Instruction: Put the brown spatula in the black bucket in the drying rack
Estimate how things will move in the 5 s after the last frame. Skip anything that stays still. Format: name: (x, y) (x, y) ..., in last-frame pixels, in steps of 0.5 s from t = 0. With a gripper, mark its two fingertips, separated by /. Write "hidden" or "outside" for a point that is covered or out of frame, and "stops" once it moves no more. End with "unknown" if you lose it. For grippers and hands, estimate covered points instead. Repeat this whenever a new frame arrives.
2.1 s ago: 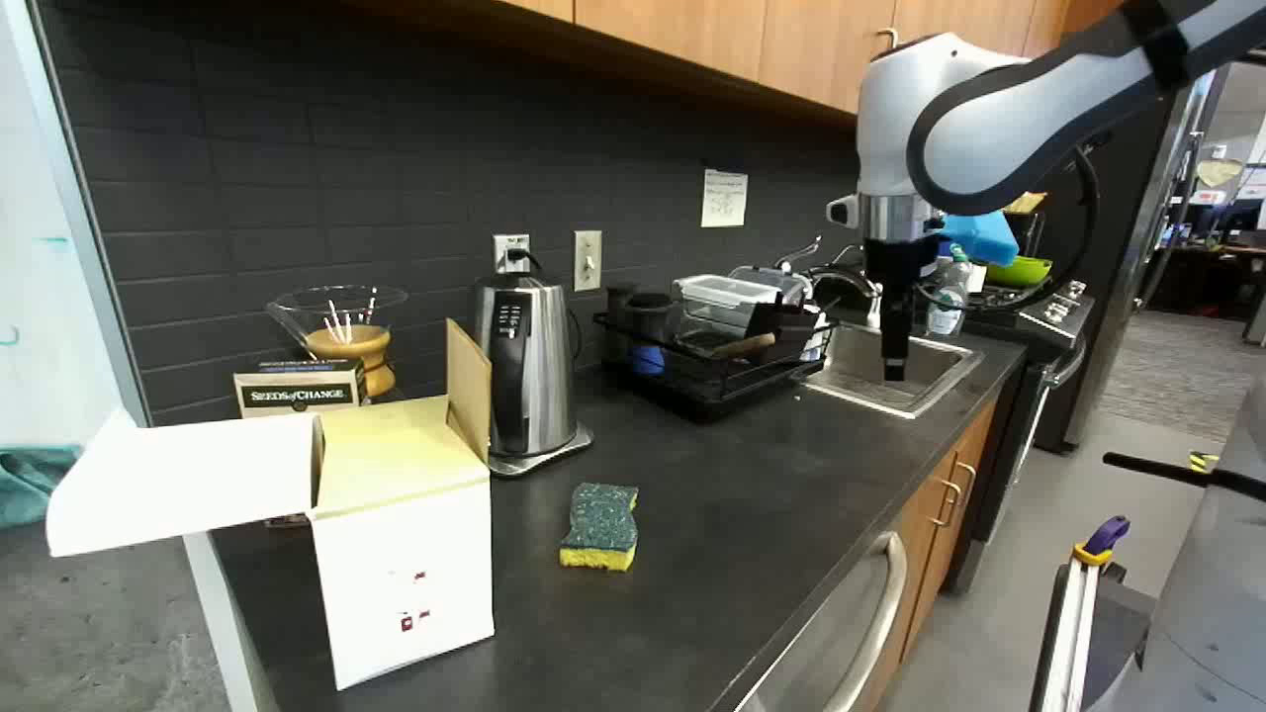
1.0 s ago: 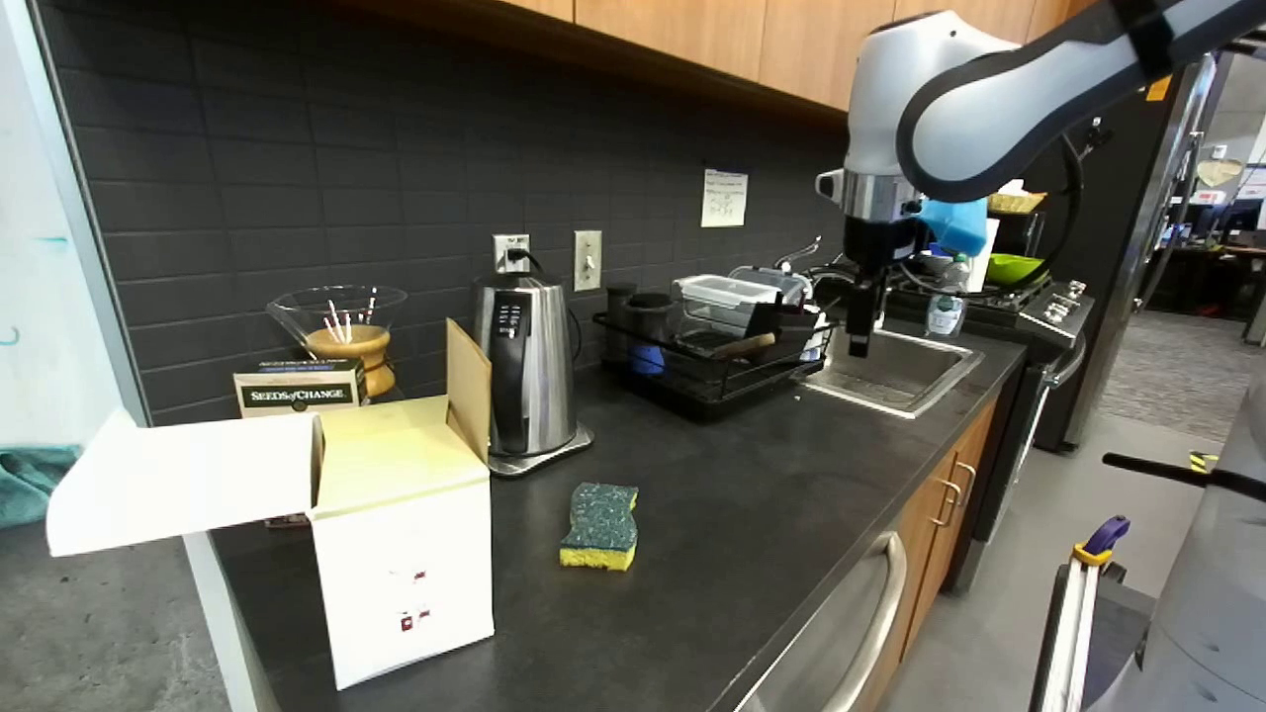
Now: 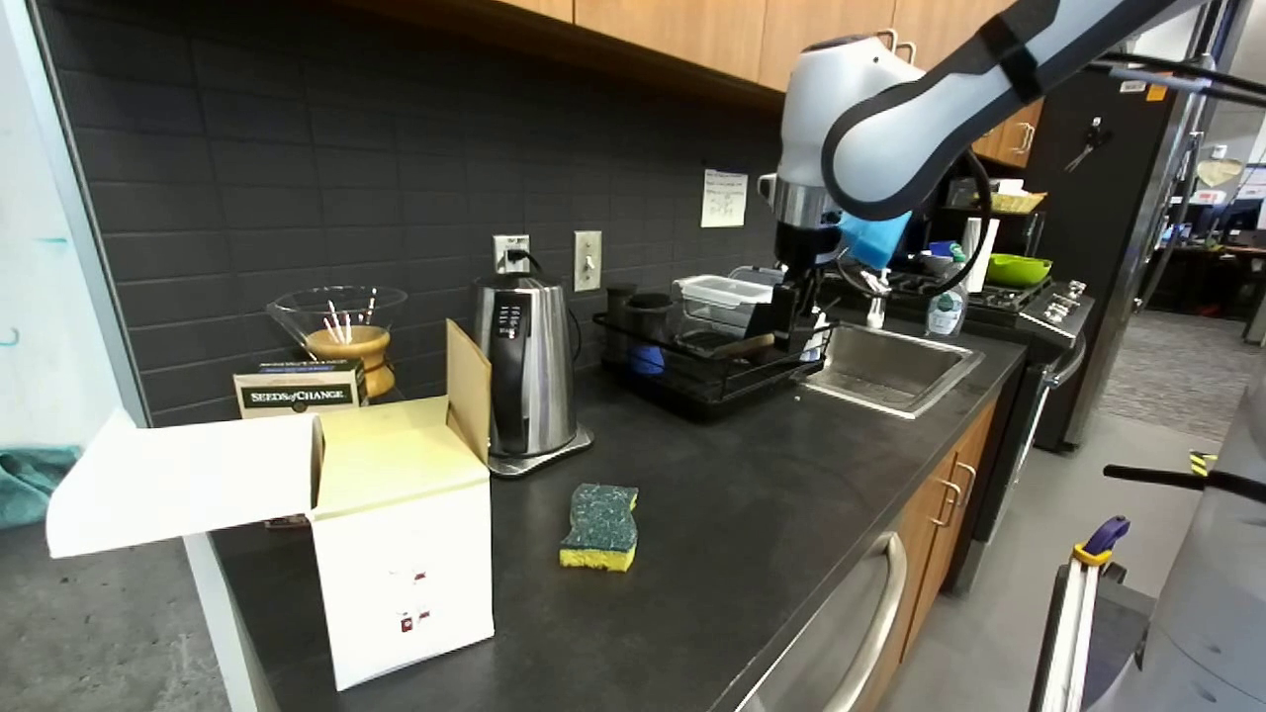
gripper: (800, 316)/(781, 347) (792, 312)/(764, 340) (779, 321)/(744, 344) (773, 328)/(732, 341) (784, 324)/(742, 333) (784, 329)/(747, 338) (778, 339)/(744, 349) (771, 346)/(745, 355) (762, 349)/(750, 353) (763, 348)/(751, 352) (768, 335)/(756, 339)

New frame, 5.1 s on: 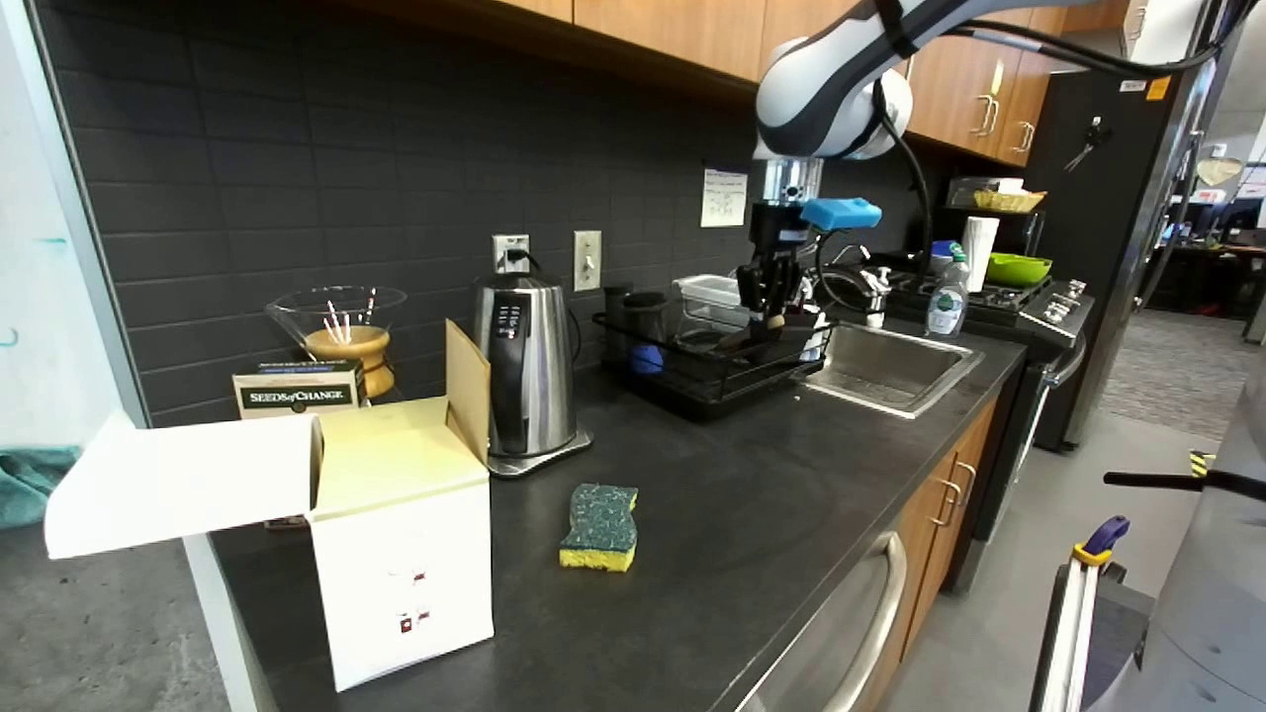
gripper: (769, 333)/(757, 337) (768, 317)/(756, 320) (767, 306)/(763, 307) (773, 309)/(763, 312) (785, 303)/(761, 312) (788, 310)/(762, 322) (778, 325)/(755, 340) (768, 334)/(743, 349) (763, 335)/(735, 350) (755, 345)/(743, 351) (754, 346)/(744, 351)

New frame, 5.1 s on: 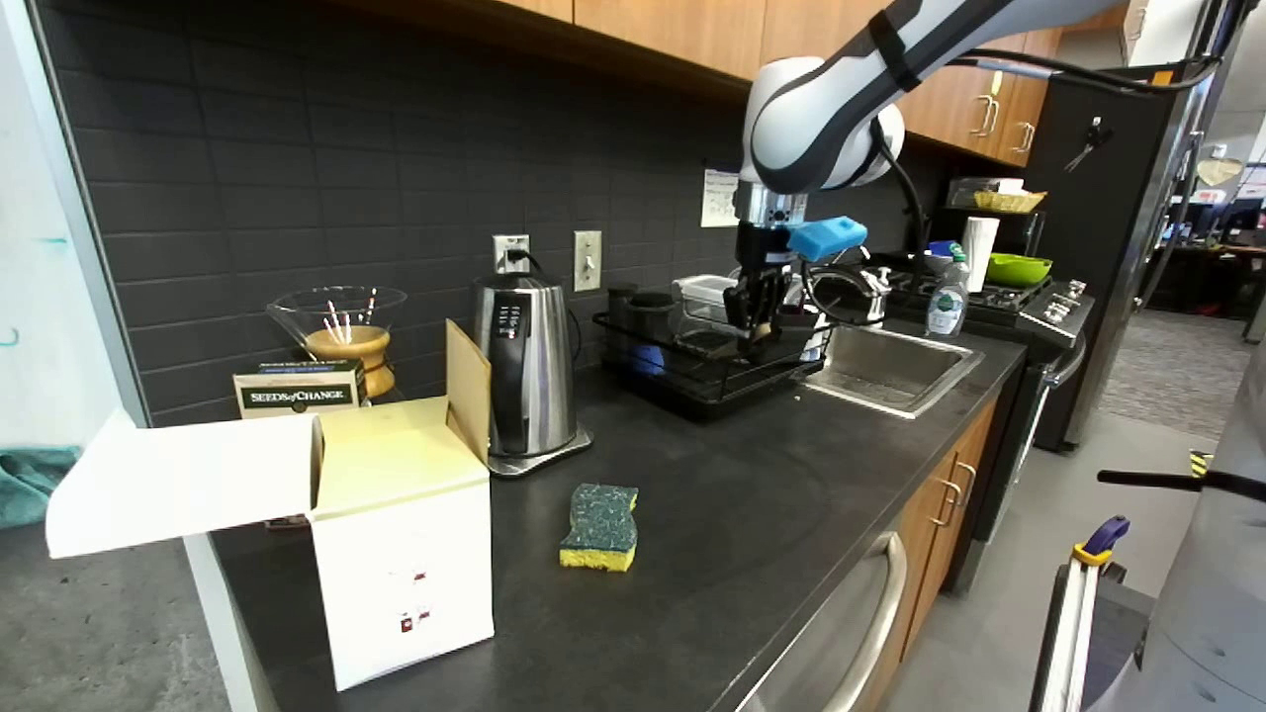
brown spatula: (724, 346) (724, 342) (724, 335) (727, 327) (731, 319) (742, 306) (757, 286) (778, 265) (800, 250) (816, 237) (831, 232)
gripper: (754, 346)/(744, 351) (754, 338)/(744, 343) (755, 321)/(744, 327) (756, 309)/(746, 315) (765, 298)/(754, 304) (776, 285)/(766, 291) (792, 263)/(782, 269) (814, 241)/(805, 246) (836, 228)/(826, 234) (853, 216)/(842, 222) (868, 209)/(857, 215)

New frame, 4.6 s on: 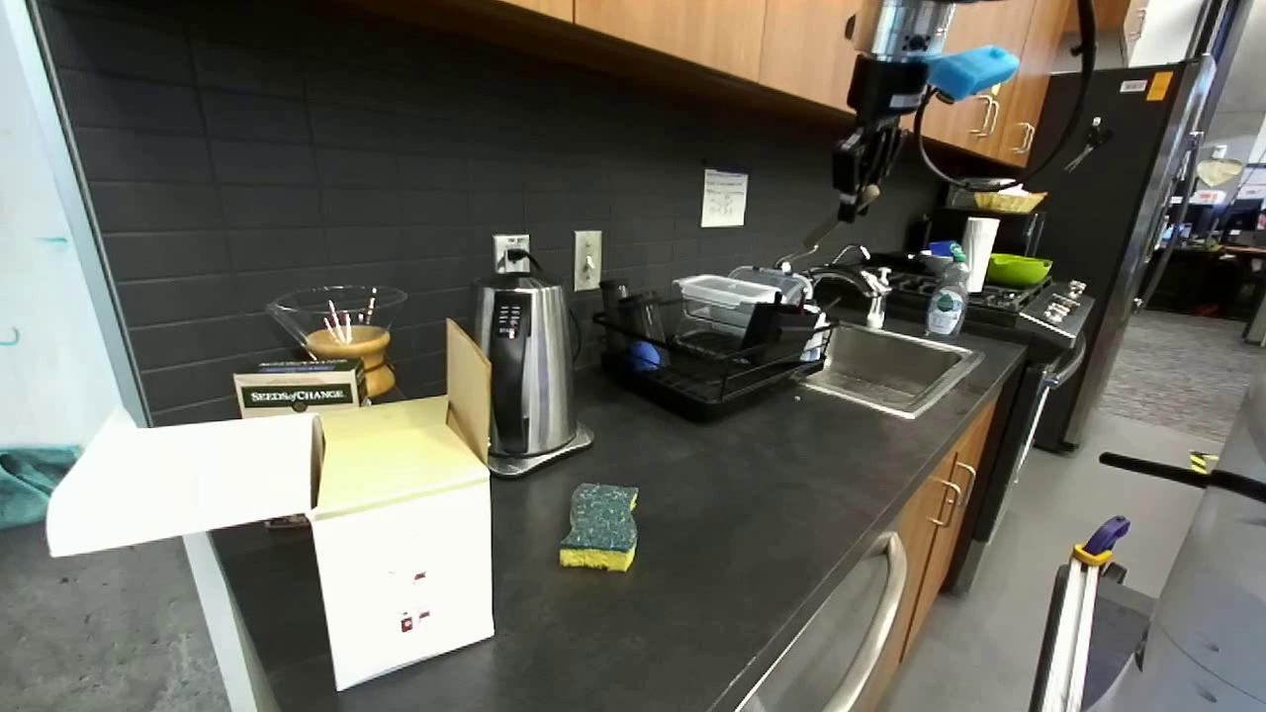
brown spatula: (819, 235) (834, 232) (849, 233) (858, 227) (862, 226) (856, 233) (852, 238) (850, 242) (847, 248) (840, 252) (831, 257)
gripper: (856, 215)/(845, 220) (871, 209)/(860, 215) (887, 214)/(875, 218) (895, 203)/(883, 207) (902, 205)/(889, 208) (896, 213)/(883, 214) (890, 216)/(877, 216) (889, 220)/(876, 219) (885, 226)/(873, 225) (878, 228)/(866, 226) (865, 234)/(853, 230)

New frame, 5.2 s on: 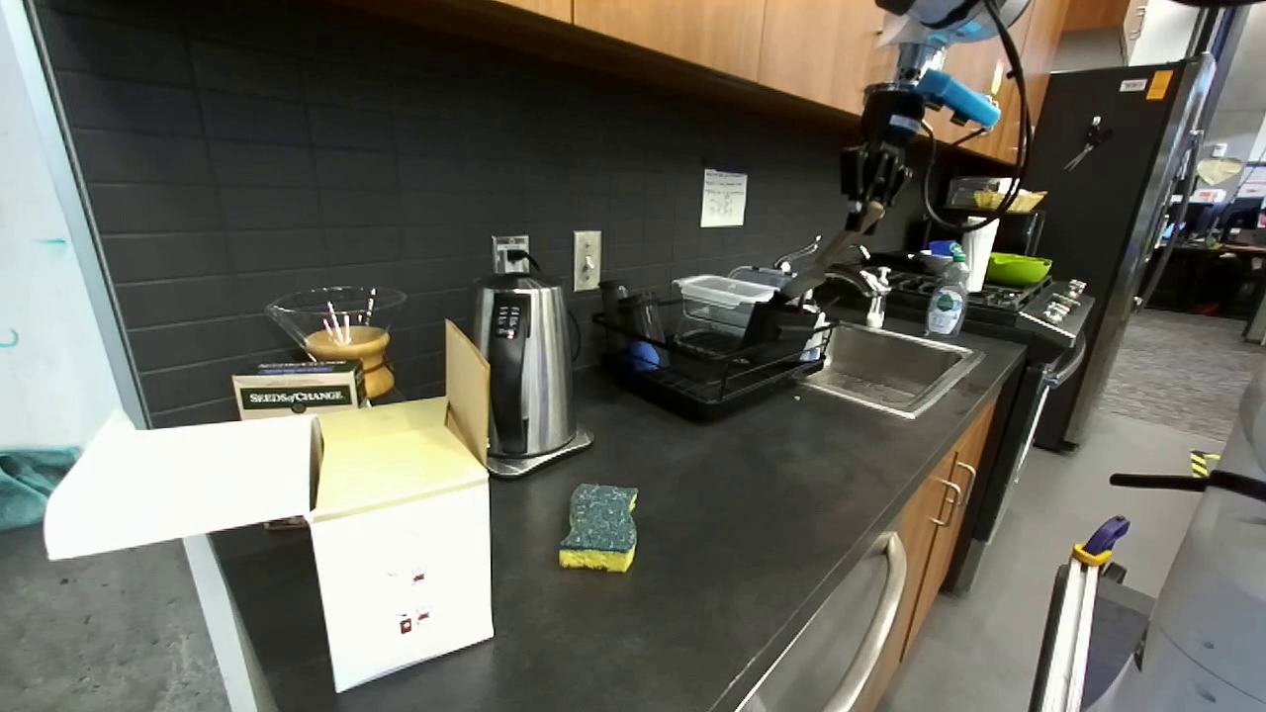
brown spatula: (827, 259) (832, 258) (833, 261) (830, 271) (826, 280) (822, 287) (825, 297) stops
gripper: (864, 236)/(852, 233) (869, 231)/(858, 227) (874, 239)/(862, 235) (867, 254)/(855, 251) (858, 255)/(847, 252) (848, 262)/(838, 260) (846, 264)/(828, 261) (841, 253)/(813, 247) (834, 237)/(812, 234) (838, 231)/(822, 237) (818, 245)/(793, 263)

